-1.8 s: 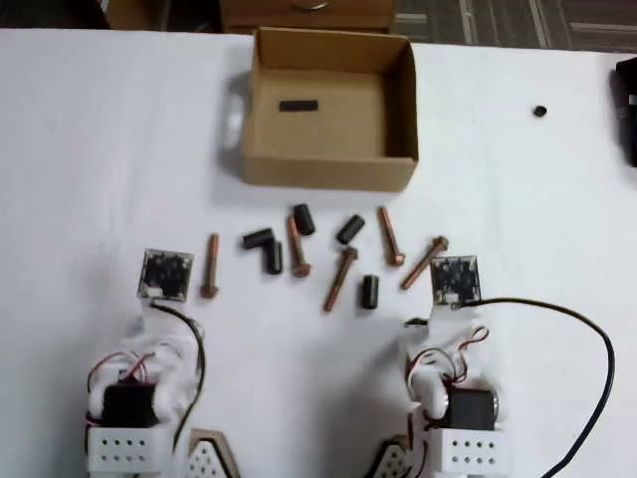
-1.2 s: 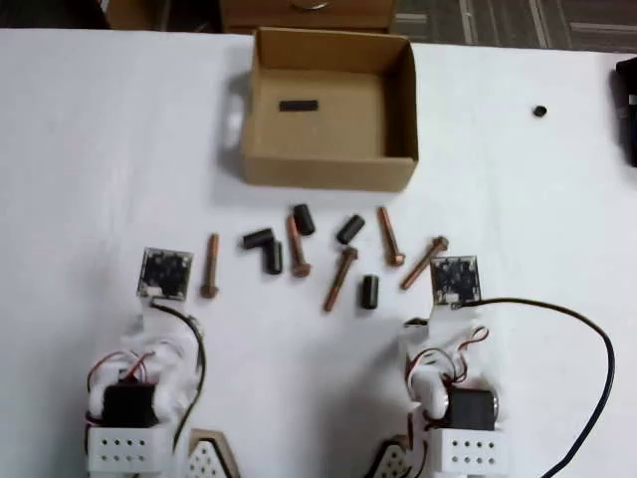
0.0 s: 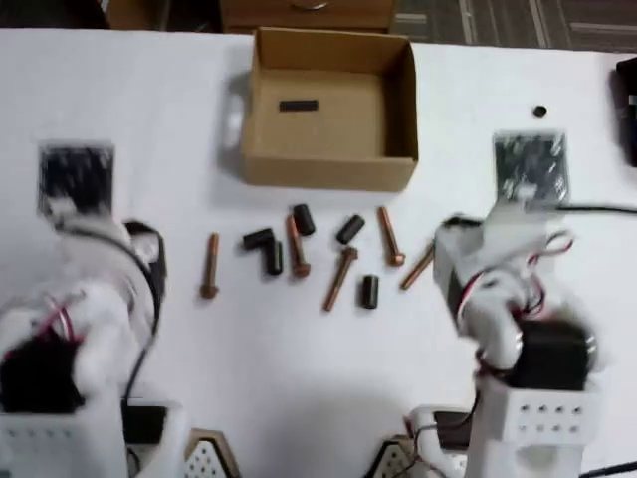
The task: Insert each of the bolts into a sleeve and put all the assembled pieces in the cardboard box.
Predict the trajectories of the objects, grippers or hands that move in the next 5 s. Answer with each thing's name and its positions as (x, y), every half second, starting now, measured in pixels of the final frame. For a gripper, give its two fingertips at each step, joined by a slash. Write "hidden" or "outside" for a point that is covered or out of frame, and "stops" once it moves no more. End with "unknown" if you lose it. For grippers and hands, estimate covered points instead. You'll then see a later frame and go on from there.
left gripper: (129, 229)/(142, 230) (147, 239)/(159, 240) (186, 259)/(200, 261) (182, 265)/(221, 268) (177, 271)/(243, 275) (177, 271)/(243, 274) (177, 271)/(243, 274) (177, 271)/(243, 274) (177, 271)/(243, 274) (178, 274)/(242, 276) (178, 280)/(242, 280)
right gripper: (466, 222)/(453, 222) (453, 227)/(440, 228) (462, 249)/(449, 249) (430, 247)/(408, 249) (398, 245)/(366, 249) (388, 276)/(352, 281) (385, 292)/(352, 296) (383, 293)/(360, 296) (381, 287)/(363, 289) (394, 264)/(375, 266) (432, 221)/(411, 220)

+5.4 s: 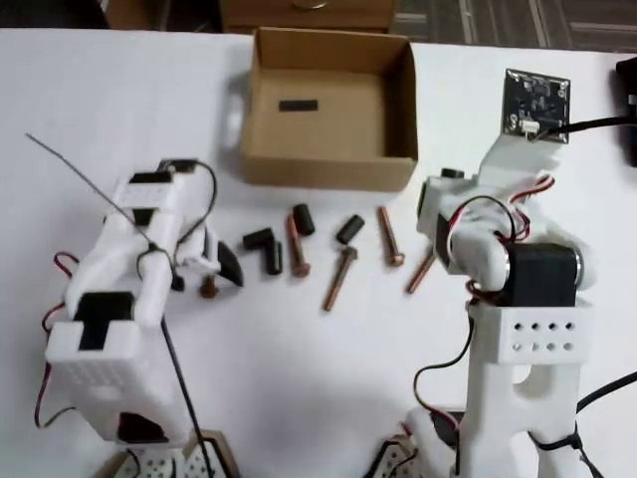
copper bolt: (210, 266) (210, 266) (183, 254) (186, 266) (191, 285) (190, 291) stops
black sleeve: (451, 182) (451, 182) (450, 191) (450, 191) (450, 191) (450, 191) (451, 185) (452, 174) (453, 163) (482, 139) (497, 127)
left gripper: (179, 286)/(241, 284) (202, 278)/(216, 280) (170, 263)/(183, 270) (167, 263)/(170, 277) (174, 284)/(177, 297) (172, 284)/(175, 300) (169, 279)/(177, 287) (164, 277)/(181, 269) (160, 274)/(185, 250) (152, 301)/(178, 271) (156, 309)/(178, 283)
right gripper: (463, 186)/(439, 183) (463, 186)/(439, 183) (462, 194)/(438, 191) (462, 194)/(438, 191) (462, 194)/(438, 191) (462, 194)/(438, 191) (462, 189)/(439, 185) (464, 179)/(440, 176) (465, 170)/(441, 166) (494, 148)/(469, 143) (509, 137)/(484, 131)

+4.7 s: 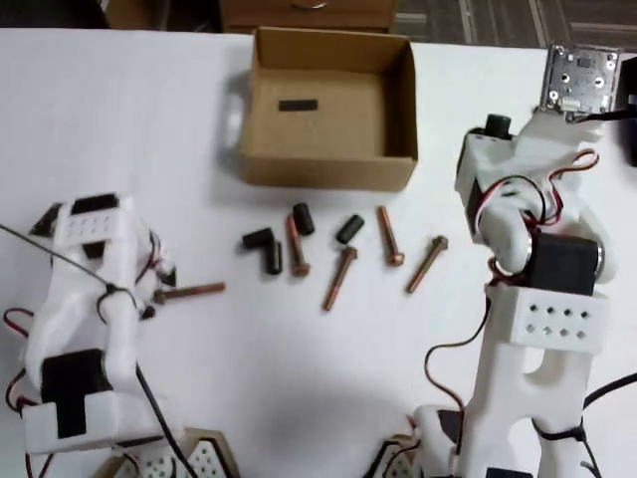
copper bolt: (189, 292) (194, 294) (199, 296) (202, 290) (204, 279) (167, 122) (221, 139) (280, 141) (284, 149) (287, 147) (286, 153)
black sleeve: (497, 128) (498, 127) (499, 125) (494, 130) (484, 138) (393, 164) (344, 194) (314, 228) (304, 225) (294, 237) (292, 239)
left gripper: (148, 315)/(173, 283) (161, 306)/(181, 282) (174, 296)/(188, 282) (183, 283)/(195, 274) (190, 267)/(202, 260) (159, 108)/(175, 108) (210, 129)/(227, 130) (273, 140)/(291, 142) (275, 145)/(295, 148) (277, 142)/(298, 145) (276, 149)/(297, 151)
right gripper: (509, 138)/(484, 132) (510, 137)/(485, 131) (511, 135)/(486, 129) (506, 139)/(481, 134) (496, 147)/(471, 142) (405, 167)/(381, 169) (356, 196)/(333, 199) (324, 230)/(303, 234) (315, 226)/(293, 232) (305, 230)/(283, 239) (303, 231)/(281, 242)

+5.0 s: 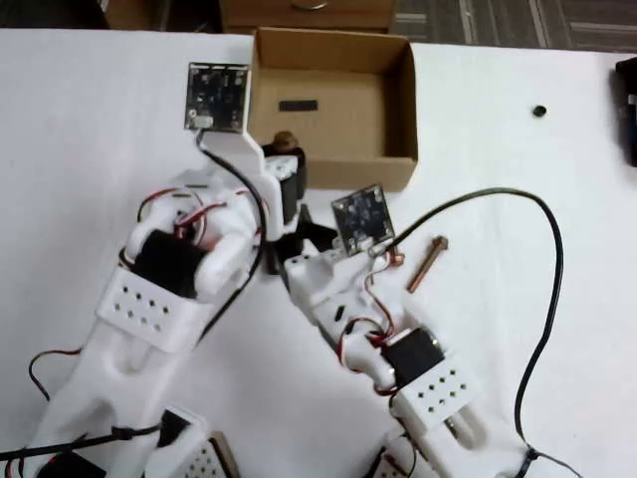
copper bolt: (286, 153) (286, 163) (309, 201) (317, 212) (323, 219) (327, 231) (337, 226) (355, 179) (373, 135) hidden hidden
black sleeve: (292, 239) (302, 230) (317, 226) (318, 223) (323, 222) (327, 233) (337, 224) (347, 201) hidden hidden hidden
cardboard box: (330, 110) (330, 110) (330, 110) (330, 110) (330, 110) (330, 110) (330, 110) (330, 110) (330, 110) (336, 111) (359, 118)
left gripper: (276, 149)/(297, 151) (277, 160)/(297, 162) (299, 201)/(320, 204) (260, 149)/(357, 178) (154, 101)/(208, 93) (197, 200)/(225, 199) (220, 260)/(232, 264) (217, 271)/(229, 275) (219, 287)/(231, 291) stops
right gripper: (303, 231)/(281, 242) (313, 226)/(291, 235) (328, 219)/(307, 228) (329, 219)/(307, 225) (334, 223)/(312, 227) (338, 235)/(316, 239) (348, 225)/(326, 229) (365, 171)/(344, 174) (384, 131)/(366, 133) (397, 149)/(375, 151) (412, 141)/(374, 143)

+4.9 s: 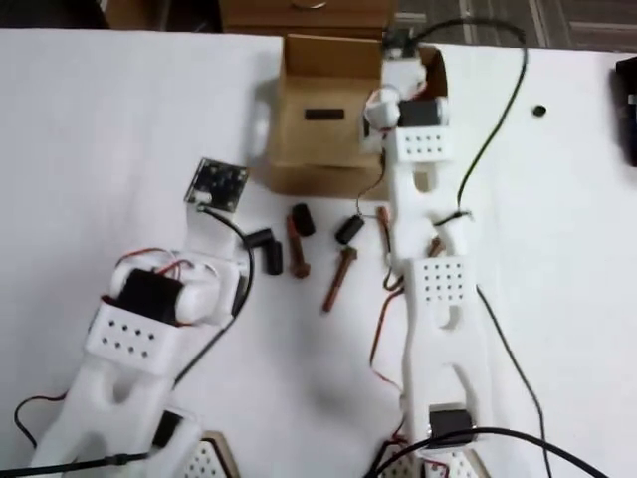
left gripper: (219, 287)/(231, 291) (219, 287)/(231, 291) (219, 287)/(231, 291) (219, 287)/(231, 291) (188, 282)/(200, 284) (149, 276)/(161, 275) (134, 296)/(146, 293) (135, 303)/(147, 300) stops
right gripper: (410, 148)/(372, 150) (418, 111)/(379, 115) (440, 190)/(410, 192) (458, 284)/(432, 284) (415, 295)/(389, 297) (357, 286)/(329, 290) (301, 269)/(272, 275) (288, 258)/(260, 265) (284, 258)/(258, 264) (278, 259)/(255, 265) (272, 260)/(248, 267)

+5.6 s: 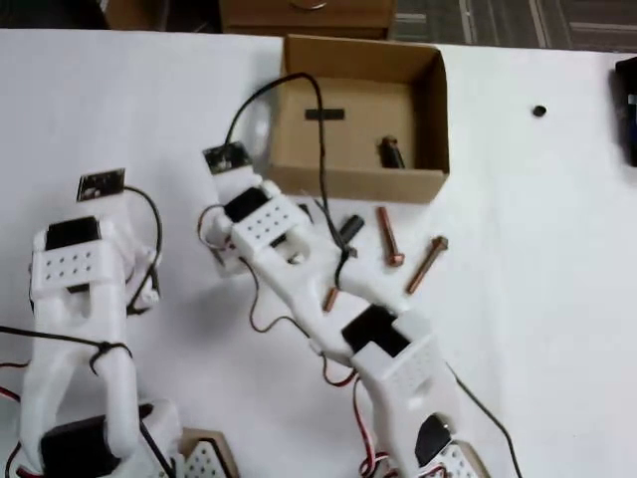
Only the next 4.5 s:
left gripper: (134, 310)/(146, 307) (134, 310)/(146, 307) (134, 314)/(146, 311) (134, 314)/(146, 311) (140, 275)/(152, 275) (127, 207)/(137, 214) (217, 201)/(219, 215) (249, 221)/(255, 245) (259, 228)/(265, 248) (275, 200)/(281, 222)
right gripper: (266, 262)/(239, 269) (258, 266)/(231, 273) (257, 264)/(236, 271) (264, 256)/(246, 262) (271, 248)/(253, 254) (326, 194)/(309, 199) (519, 193)/(499, 193) (538, 237)/(519, 237) (540, 259)/(521, 259) (541, 261)/(522, 261)

